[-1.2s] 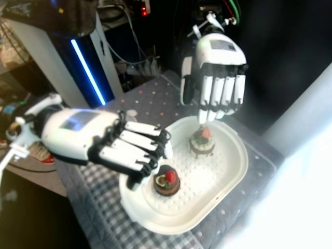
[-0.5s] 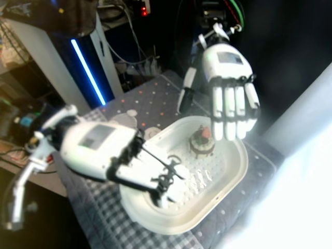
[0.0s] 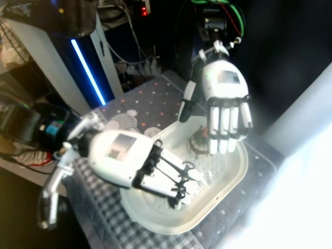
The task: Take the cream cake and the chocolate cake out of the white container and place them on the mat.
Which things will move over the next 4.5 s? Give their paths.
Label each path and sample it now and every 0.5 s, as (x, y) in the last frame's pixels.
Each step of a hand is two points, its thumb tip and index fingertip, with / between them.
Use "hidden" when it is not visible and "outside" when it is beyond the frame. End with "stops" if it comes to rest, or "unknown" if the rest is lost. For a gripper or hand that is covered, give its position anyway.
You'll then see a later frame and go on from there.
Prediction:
chocolate cake with strawberry: hidden hidden hidden hidden hidden (149, 160) (132, 146) (114, 132) (116, 128) (120, 128)
cream cake with strawberry: (202, 142) (201, 141) (201, 140) (201, 139) (201, 131) (191, 118) (173, 109) (155, 101) (150, 101) (149, 103)
left robot hand: (158, 163)/(202, 179) (159, 169)/(194, 180) (161, 174)/(185, 182) (160, 175)/(180, 181) (152, 165)/(174, 169) (138, 151)/(157, 151) (122, 137)/(138, 138) (107, 123)/(119, 126) (105, 108)/(122, 124) (106, 99)/(126, 124)
right robot hand: (182, 120)/(213, 153) (185, 125)/(211, 151) (188, 130)/(210, 150) (192, 132)/(210, 148) (193, 128)/(209, 140) (184, 116)/(198, 125) (166, 106)/(178, 116) (149, 97)/(158, 107) (140, 89)/(157, 111) (135, 85)/(160, 116)

